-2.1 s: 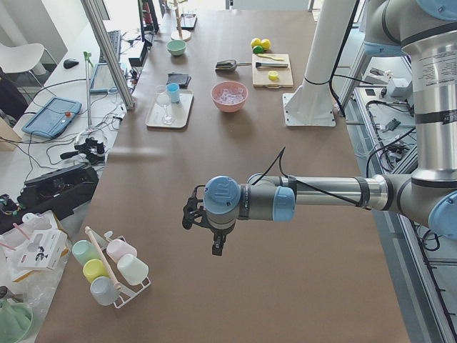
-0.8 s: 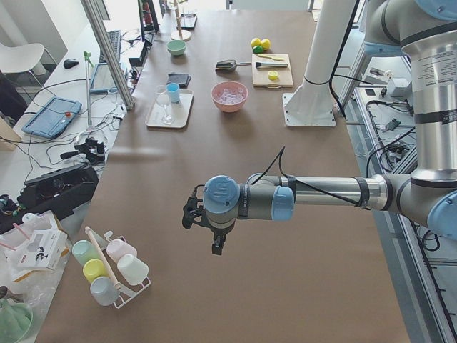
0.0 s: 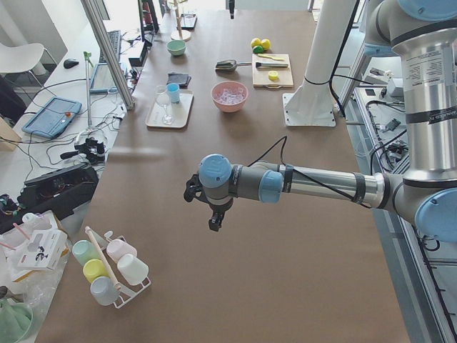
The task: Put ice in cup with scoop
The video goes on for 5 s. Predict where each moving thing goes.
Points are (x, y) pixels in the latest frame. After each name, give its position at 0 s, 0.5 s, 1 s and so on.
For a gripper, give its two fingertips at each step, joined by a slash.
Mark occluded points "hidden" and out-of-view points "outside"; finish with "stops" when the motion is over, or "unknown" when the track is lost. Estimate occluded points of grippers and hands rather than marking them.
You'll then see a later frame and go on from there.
metal scoop: (228, 66) (228, 66) (228, 66) (228, 66) (228, 66) (228, 66) (228, 66) (229, 65) (229, 64) (227, 60) (223, 53)
robot's left gripper: (219, 230)/(227, 206) (220, 199)/(236, 183) (226, 164)/(244, 156) (232, 131)/(249, 127) (237, 119)/(254, 119) (240, 114)/(257, 115) (235, 113)/(251, 114) (223, 111)/(239, 113) (220, 112)/(236, 113) stops
robot's right gripper: (231, 19)/(232, 13) (235, 37)/(236, 30) (239, 55)/(239, 48) (242, 68)/(243, 61) (244, 71)/(245, 64) (245, 71)/(246, 64) (245, 71)/(246, 65) (246, 69)/(246, 67) (246, 69)/(246, 67) (246, 62)/(246, 60) (235, 45)/(234, 43)

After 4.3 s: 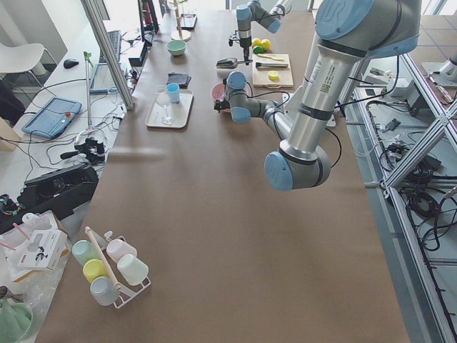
metal scoop: (229, 64) (225, 57) (221, 49) (218, 43) (223, 48) (229, 53) (233, 59) (235, 64) (237, 69) (237, 74) (236, 79)
robot's right gripper: (247, 67)/(247, 65) (241, 53)/(240, 51) (235, 42)/(233, 40) (235, 37)/(233, 35) (236, 29)/(233, 27) (241, 32)/(238, 31) (248, 42)/(245, 41) (250, 46)/(247, 45) (250, 50)/(247, 49) (251, 55)/(248, 53) (254, 58)/(251, 56)

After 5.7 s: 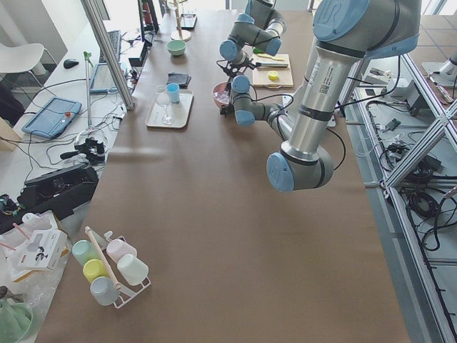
robot's right gripper: (251, 66)/(248, 64) (249, 70)/(247, 68) (247, 72)/(245, 71) (247, 72)/(244, 71) (246, 74)/(243, 72) (245, 76)/(242, 75) (245, 77)/(242, 75) (245, 77)/(242, 76) (246, 77)/(243, 76) (250, 77)/(247, 76) (254, 78)/(251, 77)

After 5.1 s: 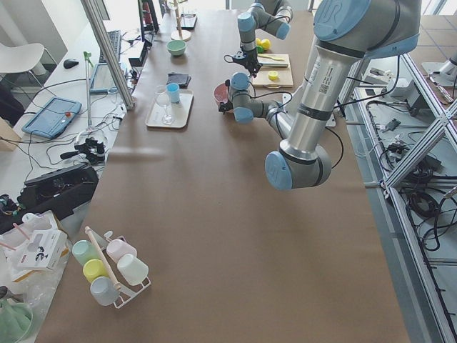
metal scoop: (236, 85) (235, 83) (233, 81) (228, 79) (223, 77) (214, 74) (202, 71) (190, 67) (183, 66) (179, 64) (185, 65)
robot's left gripper: (224, 113)/(240, 113) (224, 113)/(240, 113) (224, 113)/(240, 113) (224, 111)/(240, 111) (223, 117)/(240, 116) (218, 130)/(235, 128) (203, 150)/(223, 146) (200, 187)/(220, 177) (197, 227)/(213, 206) (202, 260)/(214, 233) (203, 266)/(214, 237)
robot's right gripper: (255, 78)/(252, 77) (254, 79)/(251, 78) (250, 79)/(247, 78) (245, 79)/(242, 77) (243, 78)/(240, 77) (237, 73)/(235, 72) (224, 70)/(223, 68) (210, 64)/(209, 62) (200, 59)/(199, 57) (200, 57)/(199, 55) (206, 56)/(205, 54)

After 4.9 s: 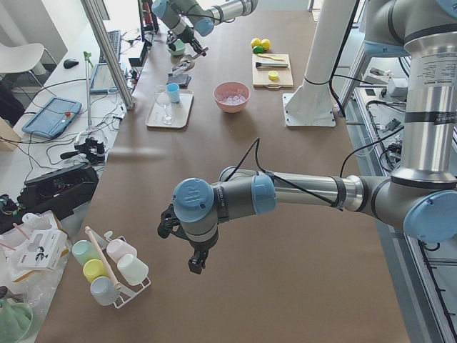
metal scoop: (185, 65) (187, 66) (190, 67) (192, 67) (194, 65) (200, 61) (210, 55) (217, 52) (221, 54) (224, 57) (226, 61)
robot's right gripper: (204, 56)/(203, 54) (210, 58)/(209, 56) (210, 58)/(209, 56) (210, 58)/(209, 56) (211, 57)/(210, 55) (220, 53)/(219, 51) (233, 49)/(232, 48) (236, 48)/(235, 46) (236, 51)/(236, 49) (243, 61)/(243, 59) (246, 67)/(247, 65)

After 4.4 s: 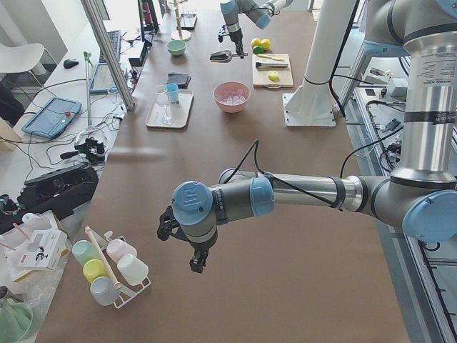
metal scoop: (224, 56) (225, 60) (227, 64) (228, 67) stops
robot's right gripper: (242, 59)/(242, 56) (246, 66)/(246, 64) (247, 70)/(247, 68) (247, 70)/(247, 68) (246, 72)/(247, 66) (246, 73)/(246, 64) (242, 69)/(243, 60) (231, 59)/(232, 50) (224, 45)/(225, 36) (228, 22)/(228, 14) (233, 9)/(234, 2)

